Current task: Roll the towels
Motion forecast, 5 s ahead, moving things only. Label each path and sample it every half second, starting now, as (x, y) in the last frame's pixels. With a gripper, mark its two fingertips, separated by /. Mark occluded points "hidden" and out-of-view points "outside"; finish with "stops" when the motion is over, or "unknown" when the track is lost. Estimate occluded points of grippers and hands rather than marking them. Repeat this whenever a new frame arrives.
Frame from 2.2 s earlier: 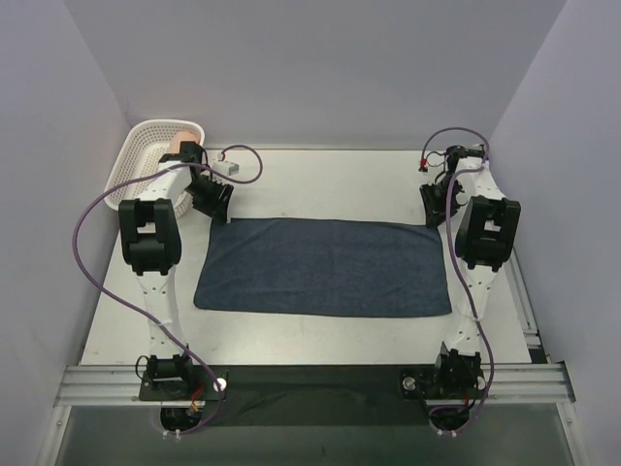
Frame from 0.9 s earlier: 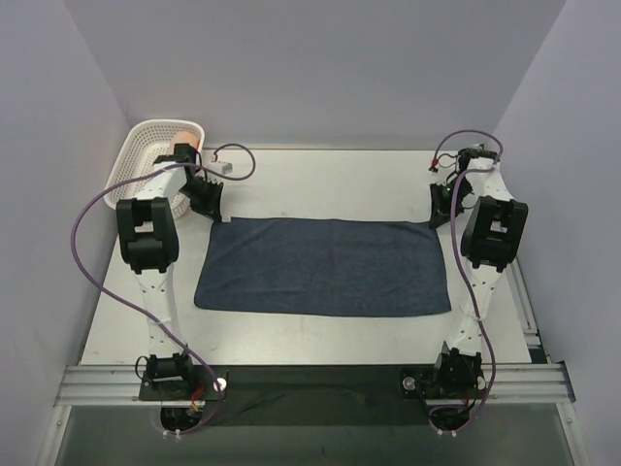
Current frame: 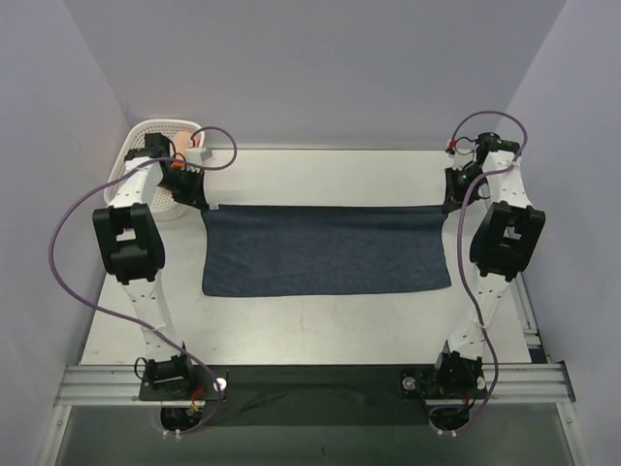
dark blue towel: (325, 250) (325, 267) (325, 271) stops
robot's left gripper: (207, 209)/(207, 209) (197, 249)/(197, 249) (200, 270)/(200, 270) (200, 265)/(200, 265) (201, 273)/(201, 273) (205, 277)/(207, 277) (206, 275)/(212, 278) (206, 267)/(212, 271) stops
robot's right gripper: (444, 212)/(446, 212) (451, 244)/(453, 244) (447, 261)/(449, 261) (450, 256)/(452, 256) (452, 267)/(454, 267) (448, 271)/(455, 271) (444, 271)/(455, 268) (445, 259)/(455, 255) (441, 265)/(449, 262) stops

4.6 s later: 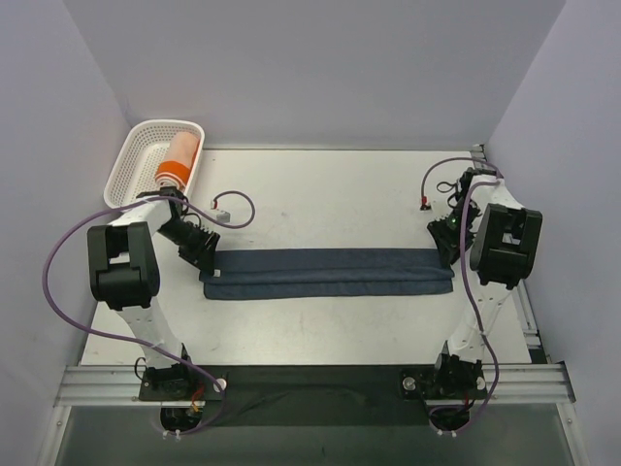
robot's left gripper: (208, 270)/(214, 274) (208, 270)/(214, 274) (208, 270)/(214, 274) (208, 270)/(214, 274) (209, 274)/(211, 275) (206, 280)/(206, 280) (205, 297)/(206, 300) (198, 287)/(201, 299) (219, 263)/(222, 268) (220, 276)/(224, 280) (220, 276)/(224, 279)
robot's right gripper: (444, 266)/(451, 263) (445, 267)/(452, 264) (446, 267)/(451, 265) (445, 269)/(449, 268) (444, 270)/(446, 269) (448, 277)/(450, 277) (451, 281)/(453, 279) (455, 283)/(468, 271) (447, 263)/(457, 258) (455, 282)/(460, 280) (467, 289)/(472, 286)

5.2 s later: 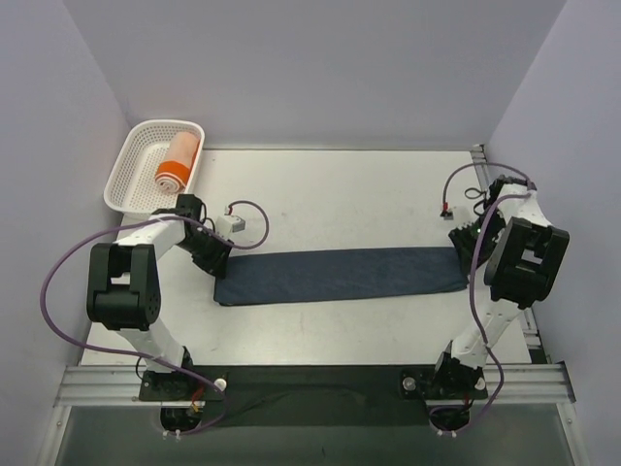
dark blue towel: (339, 276) (339, 276) (339, 273) (336, 269) (329, 266) (329, 266) (340, 265) (355, 263) (344, 263) (336, 263) (334, 263)
robot's left gripper: (221, 273)/(225, 276) (223, 271)/(228, 274) (224, 270)/(228, 273) (222, 269)/(226, 270) (214, 263)/(223, 266) (214, 262)/(224, 265) (216, 255)/(227, 257) (232, 255)/(241, 259) (251, 270)/(260, 276) (249, 275)/(260, 281) (247, 275)/(258, 282)
robot's right gripper: (463, 275)/(469, 273) (458, 289)/(462, 288) (465, 292)/(471, 290) (465, 269)/(473, 266) (453, 252)/(468, 251) (440, 256)/(457, 257) (448, 261)/(451, 261) (468, 243)/(471, 244) (399, 245)/(402, 246) (366, 246)/(368, 246) (355, 253)/(358, 253)

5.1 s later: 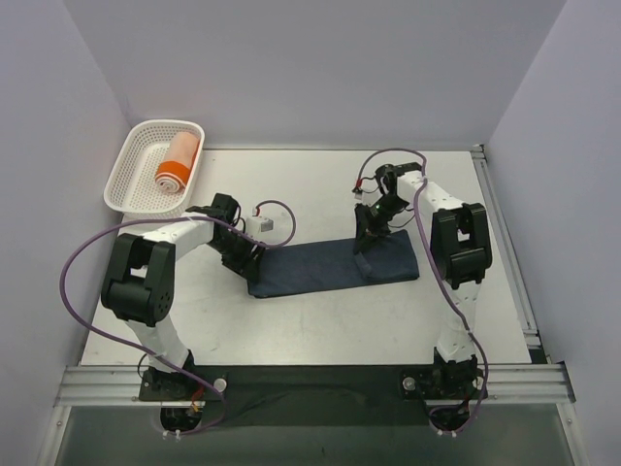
dark blue towel: (334, 263) (334, 263) (334, 263) (334, 263) (333, 263) (333, 263) (333, 263) (332, 263) (318, 265) (313, 267) (310, 267)
robot's left gripper: (247, 276)/(258, 282) (247, 276)/(258, 282) (252, 275)/(262, 281) (255, 270)/(264, 276) (252, 269)/(262, 277) (253, 264)/(262, 272) (256, 266)/(265, 274) stops
robot's right gripper: (354, 253)/(356, 254) (349, 257)/(354, 258) (359, 237)/(365, 239) (355, 250)/(360, 251) (359, 234)/(371, 237) (409, 248)/(418, 253) (409, 256)/(415, 259) (407, 253)/(409, 254) (363, 251)/(365, 251) (346, 266)/(348, 266) (340, 264)/(346, 265)

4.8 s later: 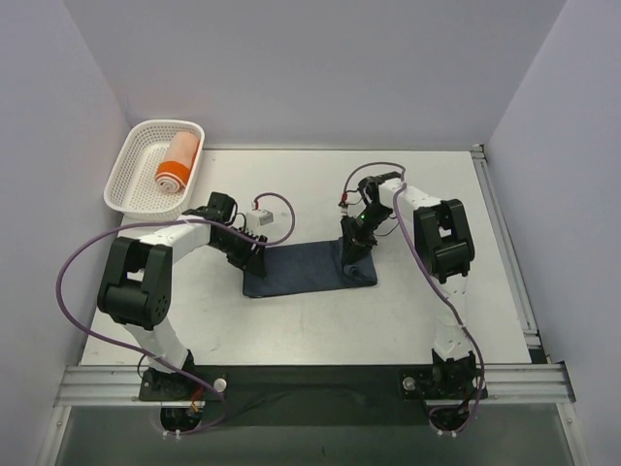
dark blue towel: (310, 267) (310, 267) (308, 267) (306, 265) (306, 252) (308, 245) stops
robot's left gripper: (257, 269)/(266, 275) (258, 272)/(267, 277) (258, 271)/(266, 276) (258, 275)/(266, 280) (266, 231)/(276, 238) (262, 229)/(273, 234) (268, 236)/(278, 239) (271, 224)/(286, 228) (254, 216)/(270, 236) (297, 263)/(299, 292) (295, 256)/(297, 286)
robot's right gripper: (342, 264)/(346, 265) (334, 257)/(343, 259) (346, 266)/(350, 267) (339, 276)/(344, 276) (355, 216)/(367, 218) (354, 246)/(366, 251) (338, 273)/(348, 280) (342, 269)/(352, 276) (313, 259)/(320, 261) (309, 276)/(315, 279) (296, 252)/(299, 254)

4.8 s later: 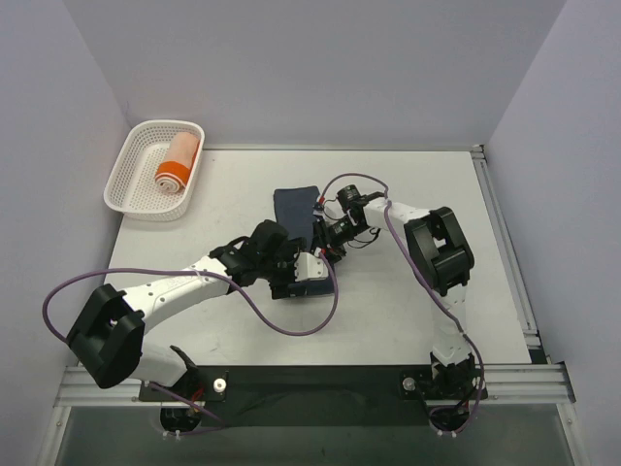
dark blue towel: (305, 244) (305, 244) (302, 242) (302, 243) (303, 244) (302, 253) (300, 250) (300, 251) (300, 251) (303, 253) (308, 257)
robot's left gripper: (297, 259)/(298, 288) (294, 257)/(296, 287) (289, 258)/(291, 288) (295, 267)/(294, 294) (298, 278)/(295, 294) (294, 301)/(293, 303) (292, 296)/(292, 297) (292, 296)/(292, 297) (292, 296)/(292, 297) (288, 293)/(290, 294) (233, 225)/(238, 230)
robot's right gripper: (305, 267)/(309, 269) (283, 270)/(285, 272) (281, 263)/(284, 266) (293, 265)/(295, 267) (297, 265)/(301, 269) (346, 217)/(360, 230) (370, 265)/(382, 254) (321, 303)/(323, 280) (311, 302)/(311, 285) (311, 299)/(311, 294) (318, 309)/(319, 305)

